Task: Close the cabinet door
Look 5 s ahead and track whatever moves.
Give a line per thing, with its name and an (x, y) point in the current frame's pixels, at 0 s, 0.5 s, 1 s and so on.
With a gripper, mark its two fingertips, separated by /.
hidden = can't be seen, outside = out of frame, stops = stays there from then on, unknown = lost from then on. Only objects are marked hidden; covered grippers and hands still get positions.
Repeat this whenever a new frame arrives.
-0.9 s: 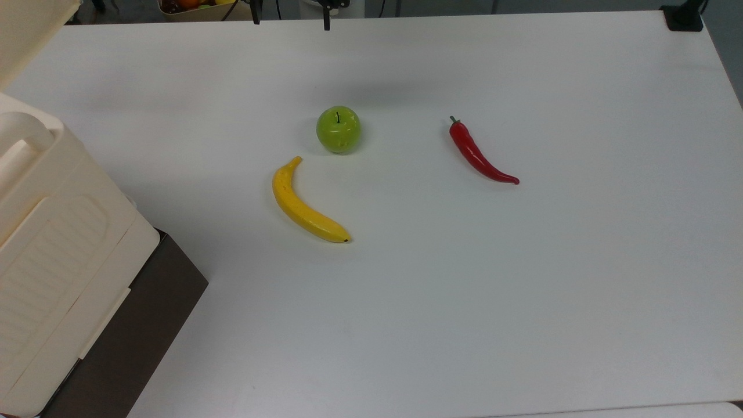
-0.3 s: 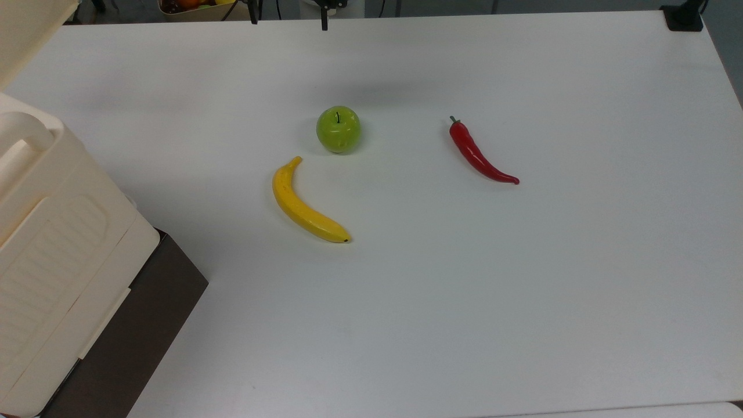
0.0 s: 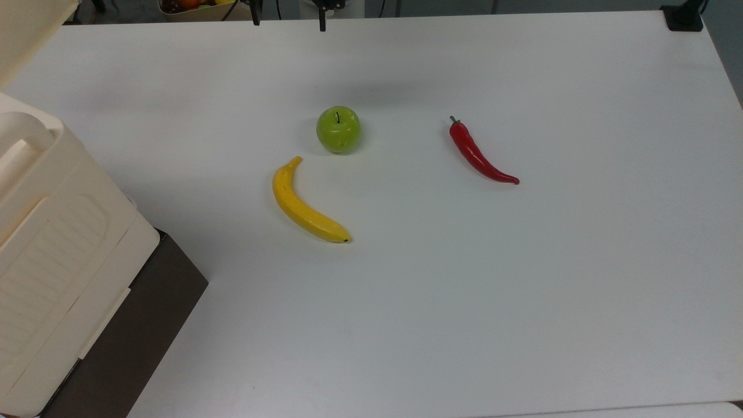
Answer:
cream cabinet door: (6, 17) (6, 17) (6, 17) (6, 17) (6, 17) (6, 17) (6, 17) (12, 19) (38, 27) (55, 85) (51, 140)
black robot gripper: (257, 26)/(323, 31) (280, 32)/(300, 34) (268, 29)/(275, 30) outside outside outside outside outside outside (53, 59)/(65, 57) (46, 98)/(58, 95)

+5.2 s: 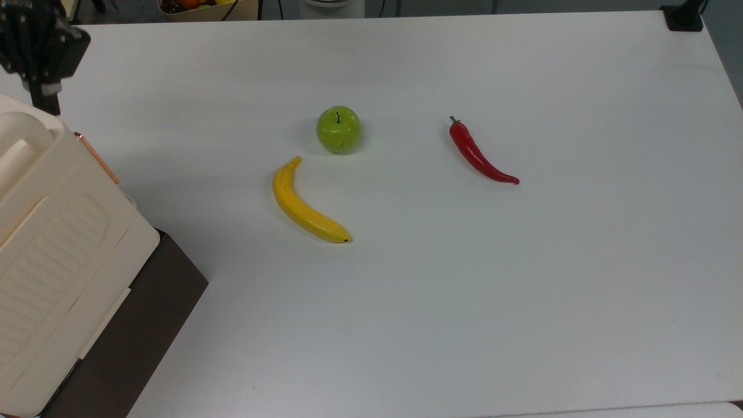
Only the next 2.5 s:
black robot gripper: (43, 118)/(55, 115) (31, 131)/(42, 128) (45, 139)/(57, 137) (165, 132)/(175, 132) (258, 96)/(264, 96) (309, 65)/(315, 65)

